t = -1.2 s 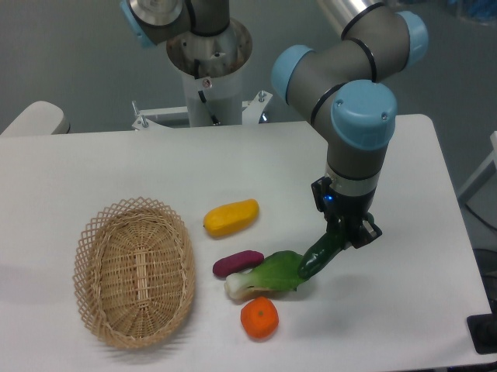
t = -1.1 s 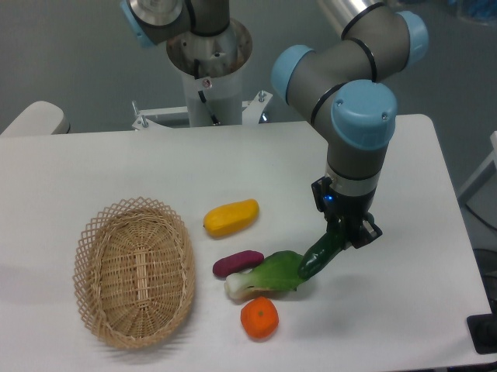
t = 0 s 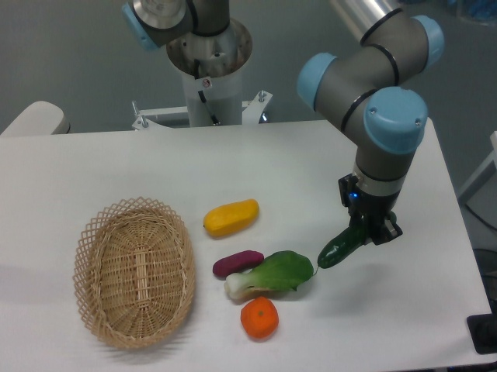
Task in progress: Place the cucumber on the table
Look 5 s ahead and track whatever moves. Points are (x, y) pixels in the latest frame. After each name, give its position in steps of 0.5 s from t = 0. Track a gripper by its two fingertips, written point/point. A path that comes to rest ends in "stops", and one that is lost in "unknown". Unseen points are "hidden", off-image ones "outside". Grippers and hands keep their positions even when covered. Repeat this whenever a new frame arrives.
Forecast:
dark green cucumber: (353, 239) (367, 232) (364, 230) (357, 231) (353, 232) (353, 232) stops
gripper: (366, 239)/(357, 228) (383, 232)/(376, 222) (371, 233)/(366, 223) (365, 234)/(360, 223) (363, 234)/(357, 222) (363, 235)/(357, 222) (360, 235)/(354, 222) (360, 235)/(354, 222) (357, 235)/(351, 221) (364, 242)/(351, 214) (378, 244)/(358, 209)

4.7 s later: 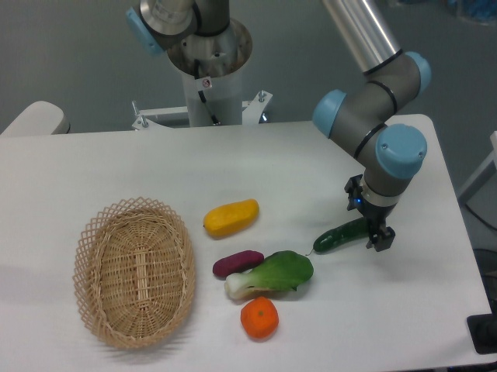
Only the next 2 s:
gripper: (370, 244)/(353, 210) (380, 247)/(355, 213) (363, 268)/(334, 233) (330, 274)/(303, 238) (287, 275)/(260, 238)

